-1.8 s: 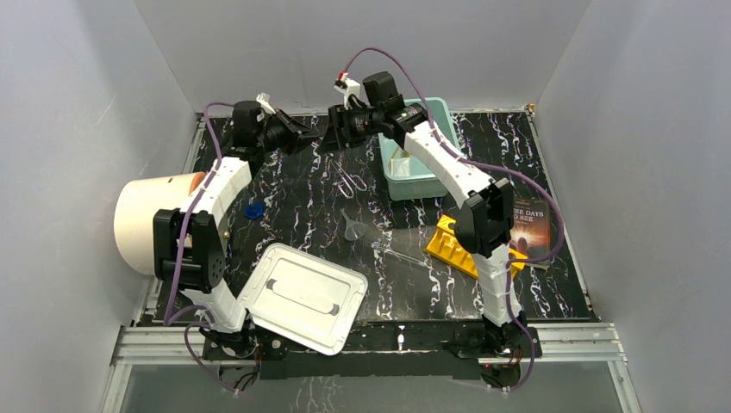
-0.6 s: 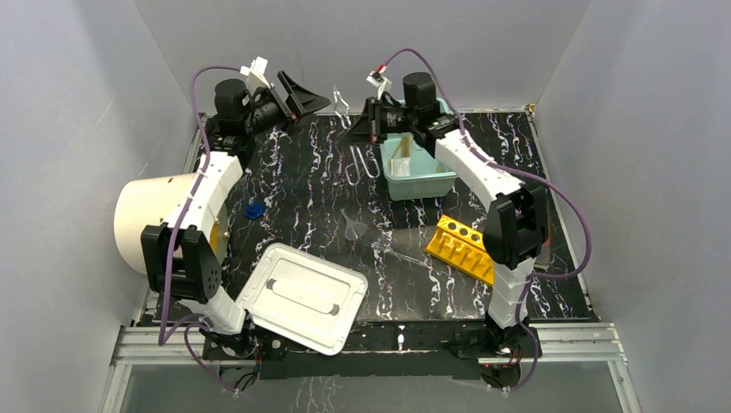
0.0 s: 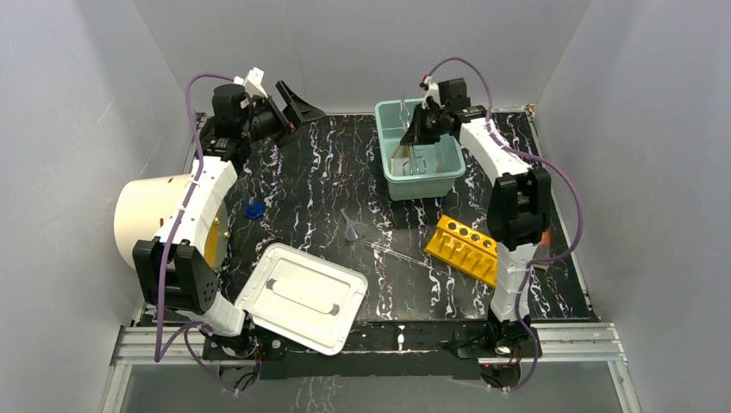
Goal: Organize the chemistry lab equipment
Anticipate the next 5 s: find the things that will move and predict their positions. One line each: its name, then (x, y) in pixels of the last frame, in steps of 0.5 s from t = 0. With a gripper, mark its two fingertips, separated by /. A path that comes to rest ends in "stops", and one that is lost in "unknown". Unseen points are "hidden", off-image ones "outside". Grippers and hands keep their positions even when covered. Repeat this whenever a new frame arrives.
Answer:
metal crucible tongs: (409, 140) (400, 148) (393, 151) stops
clear plastic funnel: (353, 227) (353, 227) (353, 227) (353, 227) (353, 227) (353, 227) (353, 227) (354, 227) (356, 222) (351, 196) (379, 153)
robot's left gripper: (306, 130)/(323, 113) (302, 131)/(321, 113) (299, 134)/(318, 116) (297, 135)/(318, 117) (288, 134)/(311, 116) (228, 118)/(256, 92) (216, 121)/(245, 94) (218, 122)/(246, 96) (221, 122)/(250, 96) (222, 120)/(252, 95) (226, 115)/(255, 90)
robot's right gripper: (403, 143)/(403, 143) (395, 151)/(395, 151) (387, 156)/(388, 156) (388, 155)/(396, 156) (385, 126)/(399, 125) (329, 184)/(346, 174) (342, 219)/(355, 211) (342, 221)/(350, 215) (347, 217)/(347, 217) (335, 187)/(335, 187) (383, 111)/(383, 111)

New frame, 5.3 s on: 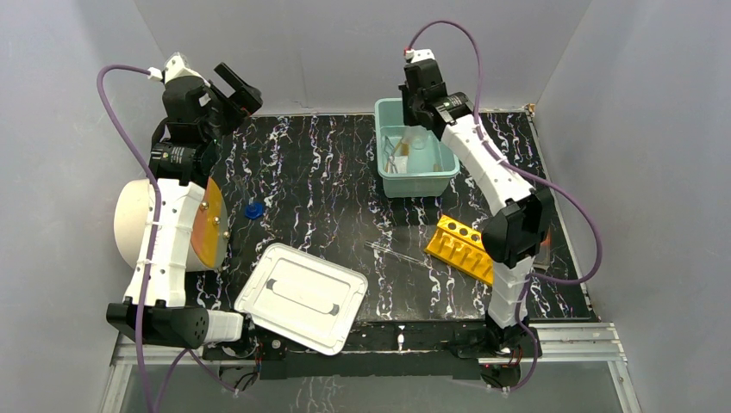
clear plastic funnel: (416, 135) (400, 159) stops
graduated cylinder with blue base: (244, 195) (244, 195) (244, 195) (244, 195) (244, 195) (244, 195) (248, 194) (284, 182) (324, 175) (345, 178) (347, 180)
robot's left gripper: (228, 114)/(257, 90) (235, 123)/(263, 99) (234, 137)/(264, 113) (221, 168)/(252, 146) (222, 202)/(250, 182) (226, 193)/(245, 180) (240, 187)/(245, 184) (273, 169)/(278, 166) (321, 162)/(325, 159) (329, 165)/(333, 162) (331, 168)/(334, 165)
robot's right gripper: (411, 115)/(411, 115) (399, 153)/(399, 153) (391, 153)/(394, 153) (386, 149)/(395, 149) (394, 124)/(407, 125) (393, 134)/(407, 134) (393, 129)/(407, 130) (379, 132)/(393, 132) (339, 162)/(350, 155) (332, 176)/(339, 169) (336, 183)/(338, 180)

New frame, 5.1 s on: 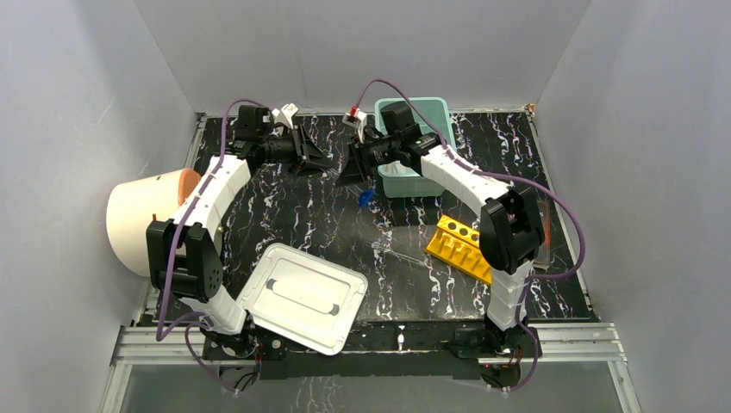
graduated cylinder with blue base: (347, 180) (347, 174) (365, 166) (383, 158) (400, 151) stops
robot's left gripper: (331, 168)/(334, 165) (309, 164)/(327, 146) (297, 152)/(317, 133) (297, 154)/(317, 135) (296, 156)/(317, 138) (295, 158)/(317, 141) (295, 160)/(317, 143) (293, 163)/(315, 145) (294, 166)/(317, 148) (289, 175)/(312, 154) (265, 183)/(289, 160)
robot's right gripper: (336, 183)/(338, 180) (341, 176)/(344, 173) (392, 123)/(397, 122) (400, 135)/(405, 136) (388, 146)/(394, 147) (388, 150)/(393, 151) (388, 153)/(397, 155) (387, 137)/(401, 139) (390, 154)/(409, 150) (353, 220)/(365, 207) (346, 251)/(353, 239)

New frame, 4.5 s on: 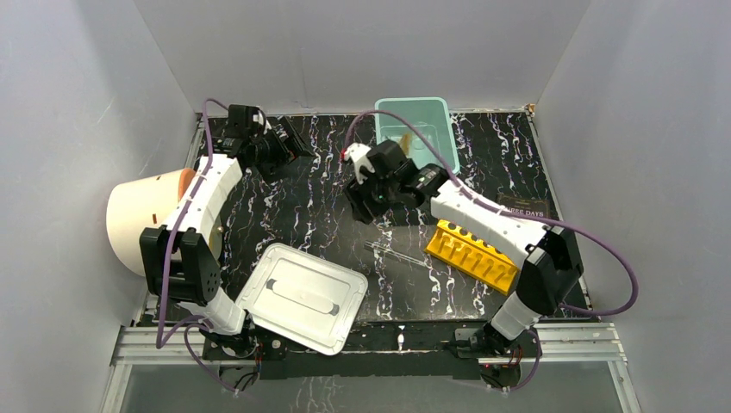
white bin lid: (303, 297) (303, 297) (303, 297) (303, 290) (305, 262) (306, 234) (308, 214) (310, 202) (313, 203) (317, 205) (318, 198)
robot's left gripper: (290, 173)/(313, 154) (266, 183)/(290, 160) (264, 184)/(287, 160) (264, 184)/(287, 159) (264, 184)/(287, 159) (266, 185)/(287, 158) (279, 185)/(297, 156) (294, 176)/(316, 150) (297, 174)/(313, 156) (304, 167)/(310, 160) (303, 172)/(307, 166)
robot's right gripper: (355, 216)/(368, 203) (346, 250)/(354, 238) (343, 263)/(349, 251) (345, 269)/(347, 265) (348, 264)/(348, 264) (355, 248)/(355, 248) (352, 202)/(352, 202) (349, 181)/(349, 181) (350, 177)/(350, 177) (345, 178)/(345, 178) (322, 182)/(334, 164)

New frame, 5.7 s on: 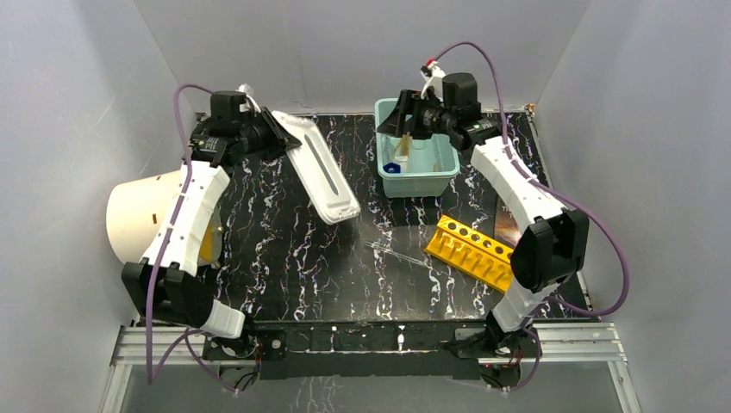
white bin lid: (318, 167) (341, 130) (359, 120) (370, 123) (388, 129) (406, 132) (417, 132) (422, 136) stops
robot's left gripper: (297, 145)/(300, 143) (317, 105)/(319, 103) (327, 101)/(328, 99) (334, 114)/(338, 100) (348, 132)/(354, 114) (367, 135)/(375, 120) (365, 136)/(375, 122) (375, 150)/(387, 136) (378, 151)/(389, 140) (380, 143)/(388, 135) (382, 138)/(388, 133)
robot's right gripper: (378, 129)/(396, 130) (377, 123)/(389, 131) (390, 114)/(392, 121) (405, 110)/(405, 113) (424, 118)/(425, 121) (443, 124)/(444, 127) (454, 123)/(455, 126) (457, 131)/(460, 136) (464, 132)/(474, 142) (460, 140)/(474, 148) (457, 141)/(468, 146)

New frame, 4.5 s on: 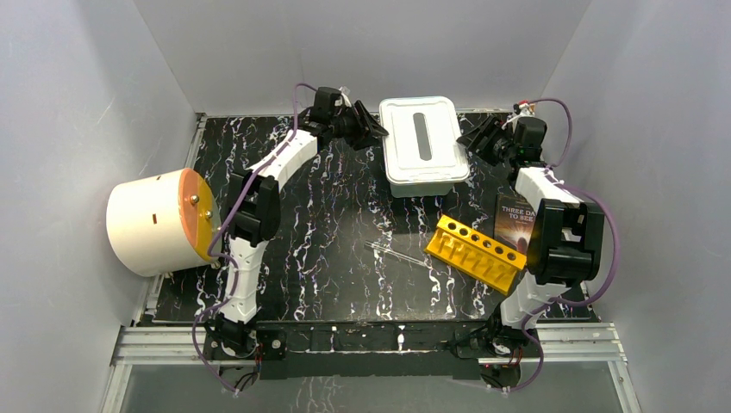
white bin lid: (424, 139) (424, 138) (423, 136) (419, 134) (393, 130) (381, 131) stops
teal plastic bin: (424, 147) (425, 147) (424, 147) (420, 146) (393, 142) (381, 142) stops
robot's left gripper: (380, 142)/(388, 135) (382, 138)/(388, 133) (379, 139)/(389, 131) (375, 140)/(386, 131) (346, 134)/(357, 124) (326, 136)/(346, 122) (307, 133)/(333, 120) (289, 167)/(318, 154) (283, 175)/(309, 157) (281, 177)/(306, 157) (282, 186)/(306, 165)
robot's right gripper: (460, 139)/(473, 148) (457, 142)/(469, 147) (456, 136)/(471, 142) (450, 135)/(461, 140) (419, 133)/(426, 136) (410, 138)/(429, 145) (405, 153)/(428, 151) (376, 239)/(396, 226) (377, 260)/(394, 246) (375, 252)/(381, 247) (374, 243)/(378, 239)

